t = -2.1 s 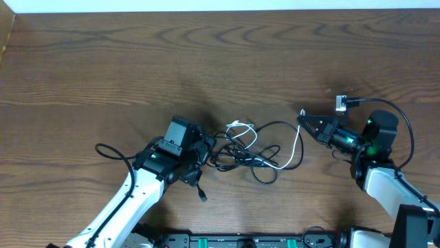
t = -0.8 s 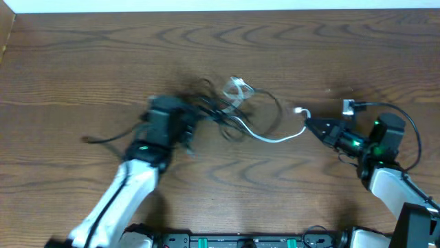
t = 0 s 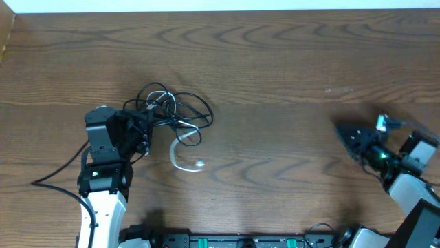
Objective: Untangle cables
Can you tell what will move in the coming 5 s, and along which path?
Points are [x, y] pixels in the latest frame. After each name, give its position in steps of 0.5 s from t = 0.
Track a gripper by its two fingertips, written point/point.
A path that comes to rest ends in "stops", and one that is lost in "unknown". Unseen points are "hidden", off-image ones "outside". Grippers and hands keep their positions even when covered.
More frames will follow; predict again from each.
black cable: [170, 116] [194, 130] [197, 145] [203, 146] [206, 146] [206, 146] [206, 146] [206, 146] [211, 142] [217, 134] [221, 136]
white cable: [175, 128] [201, 141] [207, 153] [213, 155] [217, 156] [217, 156] [216, 156] [215, 156] [219, 152] [225, 147] [228, 147]
robot's left gripper: [150, 114]/[150, 113] [172, 131]/[172, 130] [178, 149]/[178, 148] [189, 153]/[189, 151] [190, 148]/[190, 146] [192, 148]/[192, 147] [193, 148]/[193, 146] [189, 148]/[189, 146] [189, 148]/[189, 147] [203, 135]/[203, 133] [208, 136]/[208, 135]
robot's right gripper: [336, 124]/[338, 130] [264, 142]/[266, 136] [228, 161]/[232, 153] [226, 154]/[231, 148] [219, 161]/[225, 153] [221, 156]/[228, 149] [225, 151]/[225, 151] [228, 145]/[228, 145] [261, 144]/[263, 141] [232, 173]/[236, 165] [232, 160]/[237, 152]

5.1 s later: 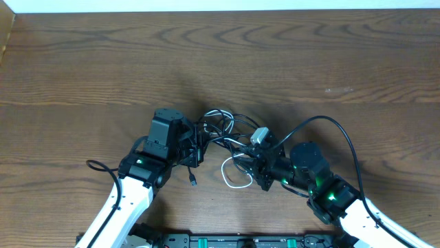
robot's left gripper: [208, 136]/[208, 135] [212, 137]/[212, 136] [214, 138]/[214, 137] [214, 138]/[214, 137] [216, 138]/[216, 137] [217, 137]/[217, 135] [198, 142]/[198, 141] [198, 143]/[198, 141] [201, 140]/[201, 139] stops
robot's right gripper: [235, 159]/[240, 151] [239, 154]/[244, 147] [239, 151]/[244, 146] [242, 146]/[253, 137] [242, 147]/[250, 140] [246, 144]/[246, 144] [250, 142]/[250, 142] [314, 128]/[316, 127] [255, 163]/[264, 150] [238, 164]/[243, 157] [237, 161]/[246, 152]

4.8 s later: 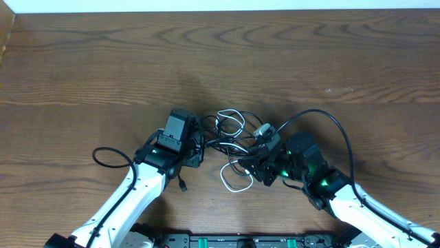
white cable: [234, 148] [234, 148] [234, 148] [234, 148] [236, 147] [239, 145] [251, 141] [249, 149] stops
robot's right gripper: [239, 161]/[247, 153] [240, 156]/[250, 146] [235, 157]/[244, 148] [230, 151]/[239, 142] [232, 150]/[237, 145] [235, 147]/[235, 147] [281, 122]/[281, 122] [378, 97]/[378, 97] [287, 126]/[292, 119] [262, 139]/[270, 130] [263, 144]/[270, 137]

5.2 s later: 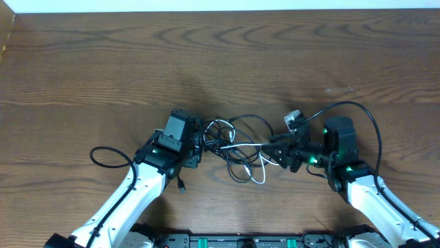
black cable: [230, 147] [230, 147] [230, 147] [230, 145] [231, 145] [230, 138] [230, 133] stops
white cable: [247, 149] [247, 149] [246, 149] [245, 148] [248, 147] [247, 141] [245, 138] [245, 138] [245, 139] [246, 138] [249, 137]
robot's left gripper: [198, 142]/[198, 139] [198, 142]/[198, 139] [198, 142]/[198, 139] [198, 142]/[198, 139] [198, 142]/[198, 139] [204, 122]/[205, 120] stops
robot's right gripper: [263, 148]/[269, 141] [259, 149]/[265, 142] [261, 146]/[264, 142] [264, 140]/[264, 140] [333, 95]/[333, 95] [290, 127]/[293, 119] [265, 145]/[277, 129] [263, 150]/[272, 142] [259, 153]/[261, 151] [261, 147]/[261, 147] [315, 114]/[315, 114]

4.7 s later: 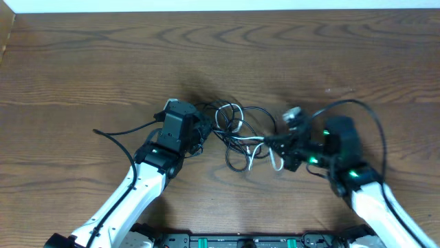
black cable: [230, 133] [230, 132] [230, 130] [232, 126] [232, 127] [232, 127] [232, 127] [232, 127] [228, 131] [225, 136] [236, 118]
white cable: [247, 136] [251, 137] [254, 136] [257, 135] [257, 136] [257, 137] [257, 137] [256, 136] [265, 122] [274, 108] [259, 119]
robot's left gripper: [207, 121]/[208, 120] [202, 125]/[203, 124] [205, 116]/[206, 115] [211, 115]/[212, 114] [211, 115]/[212, 114] [211, 115]/[212, 114] [211, 115]/[212, 114] [211, 115]/[212, 114] [207, 121]/[208, 120] [188, 142]/[190, 137] [209, 110]/[210, 109]
robot's right gripper: [267, 138]/[267, 138] [367, 105]/[367, 105] [334, 120]/[339, 117] [297, 132]/[308, 133] [276, 124]/[282, 133] [262, 126]/[266, 135] [263, 121]/[266, 128] [257, 126]/[257, 126] [274, 106]/[274, 106] [352, 95]/[352, 95] [342, 102]/[344, 102]

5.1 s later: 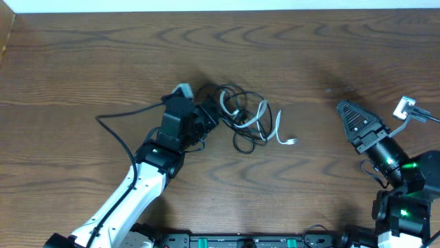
black cable: [238, 115] [253, 125] [259, 130] [262, 126] [263, 125] [264, 128] [266, 131] [269, 132] [270, 130] [268, 127] [254, 128]
white cable: [256, 121] [268, 132] [274, 137] [275, 134] [276, 135] [279, 138] [281, 141] [285, 143] [289, 140] [279, 175] [269, 165]
robot's left gripper: [217, 108]/[218, 107] [240, 116]/[241, 117] [246, 120]/[247, 120] [247, 118]/[248, 118] [248, 113]/[249, 113] [250, 115]/[250, 115] [252, 115]/[252, 114] [258, 119]/[258, 119] [258, 118]/[258, 118] [258, 119]/[258, 119] [215, 124]/[215, 123]
robot's right gripper: [339, 104]/[342, 104] [303, 121]/[312, 116] [292, 120]/[301, 119] [288, 119]/[298, 117] [281, 120]/[286, 117] [281, 120]/[286, 116] [282, 119]/[288, 115] [284, 115]/[286, 114] [303, 118]/[303, 118] [331, 116]/[341, 124] [294, 110]/[313, 110]

